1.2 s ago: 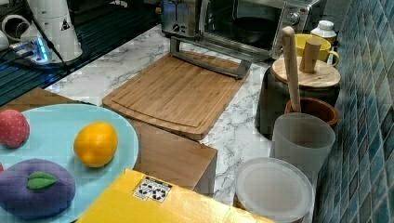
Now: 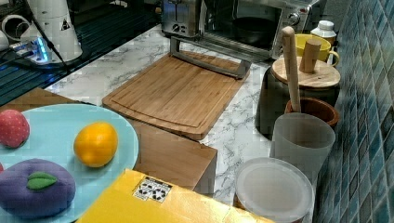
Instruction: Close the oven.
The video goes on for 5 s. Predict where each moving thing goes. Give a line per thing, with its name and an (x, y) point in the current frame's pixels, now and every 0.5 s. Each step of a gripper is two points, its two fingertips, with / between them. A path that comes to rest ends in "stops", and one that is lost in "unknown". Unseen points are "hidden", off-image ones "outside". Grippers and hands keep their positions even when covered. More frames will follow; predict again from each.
toaster oven door: (221, 47) (221, 47) (221, 47) (221, 47) (221, 47) (221, 47) (221, 47) (221, 47) (222, 43) (228, 33) (239, 24)
black robot gripper: outside outside (214, 49)/(210, 48) (208, 57)/(205, 55) (199, 69)/(196, 68) (204, 63)/(200, 62) (206, 60)/(203, 59) (207, 59)/(203, 58) (210, 48)/(207, 47) outside outside

